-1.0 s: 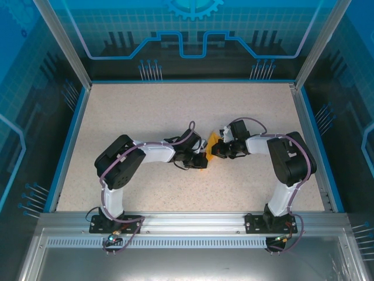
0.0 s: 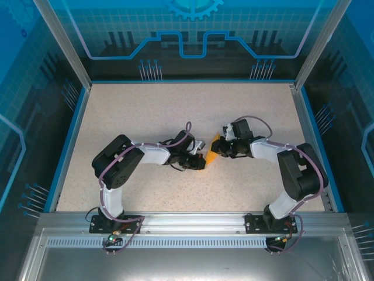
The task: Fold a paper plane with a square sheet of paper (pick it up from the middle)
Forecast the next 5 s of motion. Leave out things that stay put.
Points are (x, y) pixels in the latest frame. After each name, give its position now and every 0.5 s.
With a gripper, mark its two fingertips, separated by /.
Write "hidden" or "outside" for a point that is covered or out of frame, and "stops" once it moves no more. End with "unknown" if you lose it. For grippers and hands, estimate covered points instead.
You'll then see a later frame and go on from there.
robot's left gripper: (205, 168)/(205, 168) (205, 168)/(205, 168) (204, 168)/(204, 168) (203, 166)/(203, 166) (203, 166)/(203, 166) (203, 166)/(203, 166) (210, 155)/(214, 156) (200, 149)/(207, 151) (201, 155)/(203, 155) stops
robot's right gripper: (211, 150)/(213, 151) (206, 152)/(207, 153) (209, 146)/(210, 146) (209, 143)/(209, 143) (213, 134)/(213, 134) (217, 129)/(218, 130) (225, 131)/(230, 134) (220, 147)/(225, 151) (216, 154)/(221, 158) (207, 156)/(213, 160) (204, 154)/(209, 157)

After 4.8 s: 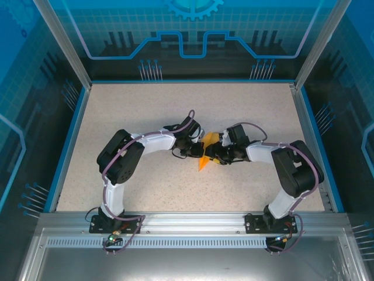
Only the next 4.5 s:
orange paper plane: (208, 149) (207, 149) (206, 149) (205, 146) (207, 151) (207, 157) stops
robot's left gripper: (201, 156)/(201, 156) (200, 155)/(200, 155) (199, 155)/(200, 155) (198, 154)/(200, 154) (187, 151)/(195, 150) (172, 153)/(186, 153) (172, 154)/(186, 154) (172, 154)/(185, 154) (152, 136)/(172, 140) (121, 136)/(140, 134)
robot's right gripper: (205, 155)/(210, 159) (204, 154)/(207, 156) (204, 156)/(207, 157) (205, 156)/(206, 157) (210, 155)/(210, 155) (209, 164)/(211, 164) (206, 165)/(210, 163) (206, 164)/(211, 162) (212, 146)/(224, 142) (239, 135)/(259, 132)

